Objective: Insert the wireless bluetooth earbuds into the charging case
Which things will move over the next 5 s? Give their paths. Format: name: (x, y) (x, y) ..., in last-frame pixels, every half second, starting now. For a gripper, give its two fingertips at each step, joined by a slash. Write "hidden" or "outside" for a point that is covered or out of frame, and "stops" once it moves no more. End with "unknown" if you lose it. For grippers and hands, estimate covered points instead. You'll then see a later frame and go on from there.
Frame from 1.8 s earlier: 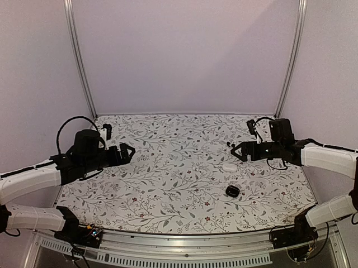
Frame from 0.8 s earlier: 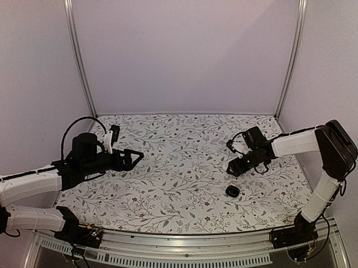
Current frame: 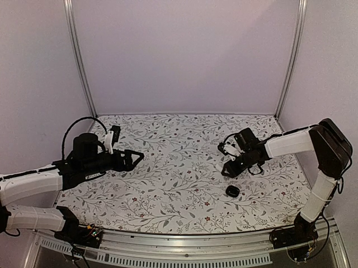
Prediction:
white earbud charging case: (222, 168) (209, 158) (190, 153) (182, 150) (180, 150) (177, 149) (168, 140) (166, 140) (166, 140) (166, 142) (170, 150)
robot's left gripper: (129, 154)/(143, 156) (139, 155)/(152, 160) (155, 150)/(165, 150) (170, 148)/(177, 148) (175, 149)/(178, 149) (172, 151)/(174, 152) (161, 138)/(161, 140) (161, 139)/(161, 143) (160, 139)/(160, 143) (159, 139)/(160, 147) (153, 136)/(159, 149)
robot's right gripper: (223, 173)/(228, 170) (210, 164)/(214, 160) (190, 160)/(195, 153) (181, 160)/(187, 153) (180, 157)/(187, 150) (179, 167)/(193, 150) (182, 157)/(186, 144) (170, 153)/(171, 142) (170, 149)/(170, 143) (169, 150)/(169, 145) (174, 158)/(174, 153)

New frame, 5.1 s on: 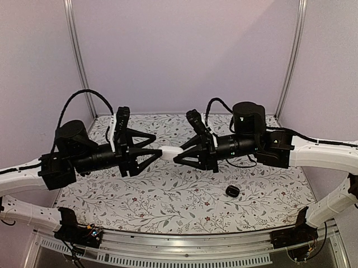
white earbud charging case: (171, 153) (178, 177) (180, 183) (180, 183) (179, 181) (179, 176) (178, 166) (178, 161) (178, 162) (178, 165) (176, 166)
robot's left gripper: (155, 138)/(161, 153) (162, 163)/(166, 178) (170, 172)/(172, 188) (174, 178)/(174, 191) (175, 180)/(176, 187) (174, 176)/(174, 181) (173, 162)/(173, 167) (172, 158)/(173, 163) (173, 159)/(173, 164) (175, 159)/(176, 169) (167, 150)/(170, 159)
robot's right gripper: (175, 160)/(175, 155) (183, 182)/(183, 177) (184, 188)/(184, 182) (184, 188)/(183, 183) (183, 188)/(182, 181) (188, 180)/(187, 167) (187, 169)/(184, 158) (183, 166)/(181, 160) (181, 165)/(180, 160) (181, 168)/(180, 164) (181, 171)/(180, 167)

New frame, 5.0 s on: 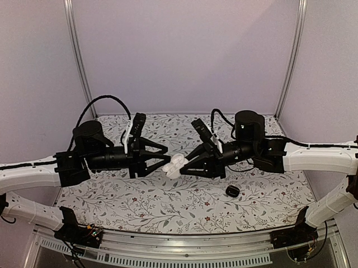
white earbud charging case: (176, 166) (179, 160) (177, 158) (174, 156) (172, 154) (173, 148) (173, 142) (173, 138) (172, 139) (172, 141) (172, 143)
robot's left gripper: (167, 149)/(169, 158) (152, 150)/(154, 162) (159, 139)/(162, 155) (166, 141)/(170, 156) (161, 136)/(165, 148) (147, 136)/(151, 147) (154, 143)/(155, 158) (164, 145)/(164, 159) (167, 143)/(166, 156) (168, 143)/(168, 155) (170, 143)/(170, 154)
robot's right gripper: (181, 171)/(179, 167) (183, 162)/(182, 158) (177, 152)/(177, 148) (175, 157)/(174, 153) (175, 160)/(174, 156) (182, 157)/(181, 153) (180, 142)/(180, 138) (177, 142)/(176, 138) (175, 143)/(175, 139) (176, 147)/(175, 142) (174, 150)/(174, 146)

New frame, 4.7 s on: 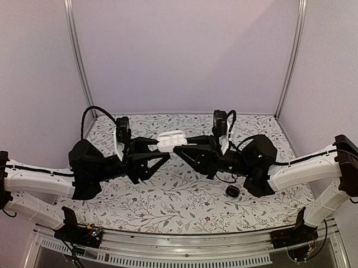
white earbud charging case: (172, 142) (172, 144) (173, 145) (174, 145) (176, 145) (174, 147) (172, 159) (173, 171) (175, 172) (177, 171) (176, 169)
robot's left gripper: (169, 143)/(169, 155) (171, 144)/(171, 152) (172, 145)/(172, 154) (172, 145)/(172, 154) (172, 146)/(172, 153) (172, 148)/(172, 154) (167, 162)/(167, 167) (169, 171)/(169, 176) (171, 173)/(170, 178) (173, 171)/(172, 176) (175, 169)/(175, 175)
robot's right gripper: (175, 148)/(174, 144) (175, 150)/(175, 146) (176, 149)/(176, 145) (177, 149)/(177, 144) (178, 150)/(178, 145) (179, 155)/(179, 145) (187, 162)/(188, 147) (181, 184)/(181, 172) (182, 185)/(180, 175) (181, 180)/(180, 175) (180, 178)/(179, 174)

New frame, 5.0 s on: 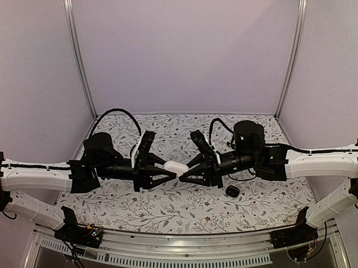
robot's right gripper: (180, 179)/(179, 174) (180, 178)/(179, 173) (180, 179)/(179, 174) (180, 181)/(179, 170) (182, 175)/(182, 165) (186, 165)/(187, 157) (187, 164)/(188, 154) (186, 175)/(184, 166) (183, 179)/(181, 173) (182, 178)/(181, 174) (181, 175)/(180, 171)

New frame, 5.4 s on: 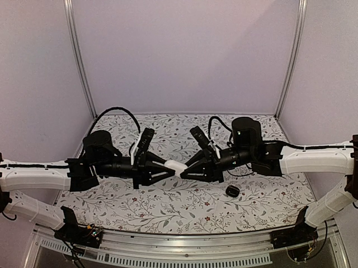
white earbud charging case: (176, 169) (175, 170) (175, 171) (177, 170) (177, 170) (176, 169) (175, 170) (172, 169) (165, 166) stops
robot's left gripper: (173, 167)/(173, 171) (173, 168)/(173, 173) (173, 169)/(173, 174) (173, 170)/(173, 175) (173, 169)/(173, 174) (173, 170)/(173, 174) (172, 171)/(172, 176) (169, 170)/(169, 174) (161, 167)/(162, 171) stops
robot's right gripper: (181, 175)/(181, 172) (182, 177)/(180, 167) (181, 172)/(180, 162) (184, 161)/(185, 153) (186, 160)/(188, 148) (182, 167)/(183, 153) (182, 164)/(185, 153) (202, 141)/(202, 130) (202, 148)/(207, 144) (197, 155)/(202, 153) (197, 163)/(201, 160)

